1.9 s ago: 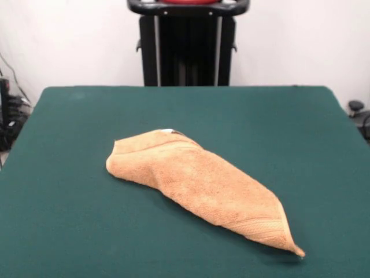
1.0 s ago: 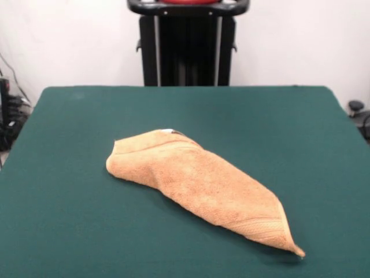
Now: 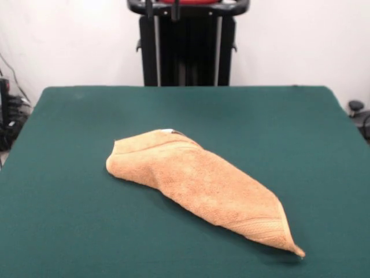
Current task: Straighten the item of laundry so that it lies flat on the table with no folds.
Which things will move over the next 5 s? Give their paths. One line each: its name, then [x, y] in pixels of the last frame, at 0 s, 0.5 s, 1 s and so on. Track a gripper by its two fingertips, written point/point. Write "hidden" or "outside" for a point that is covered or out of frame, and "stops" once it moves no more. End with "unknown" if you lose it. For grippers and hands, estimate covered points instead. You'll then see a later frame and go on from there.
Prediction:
gripper: [173, 18]/[154, 16] [194, 35]/[176, 35] [198, 32]/[181, 32] [205, 29]/[187, 30] [206, 37]/[186, 38] [206, 51]/[184, 53] [215, 71]/[192, 74] [231, 101]/[205, 104] [214, 114]/[187, 116] [214, 106]/[187, 109] [220, 106]/[194, 108]

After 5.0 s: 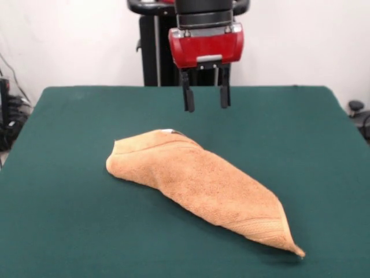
gripper: [220, 106]/[194, 108] [225, 106]/[201, 108] [229, 93]/[207, 96] [229, 73]/[208, 77] [244, 71]/[224, 75] [245, 59]/[224, 62] [207, 60]/[185, 60] [184, 99]/[163, 98] [174, 135]/[156, 135] [175, 136]/[157, 136] [185, 131]/[166, 131]

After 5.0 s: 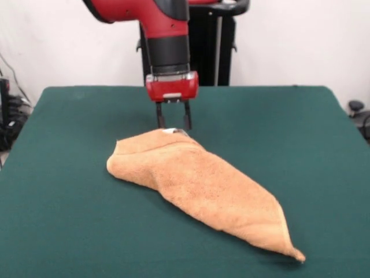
orange towel: [204, 188] [202, 183] [205, 190] [206, 192] [206, 192] [206, 192] [206, 192] [206, 193] [206, 193] [206, 194] [213, 196]
gripper: [185, 131]/[166, 131] [202, 103]/[180, 106] [215, 94]/[192, 97] [223, 95]/[199, 100] [246, 116]/[225, 121] [253, 132]/[233, 138] [247, 142]/[227, 148] [237, 148]/[217, 154] [226, 146]/[206, 152] [209, 143]/[189, 150] [217, 154]/[198, 160]

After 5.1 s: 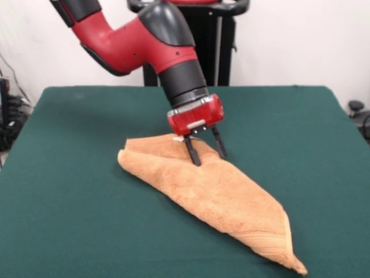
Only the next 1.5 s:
orange towel: [214, 197] [227, 204] [232, 206] [230, 207]
gripper: [221, 156]/[202, 163] [238, 165]/[218, 171] [230, 170]/[226, 171] [224, 169]/[223, 169]

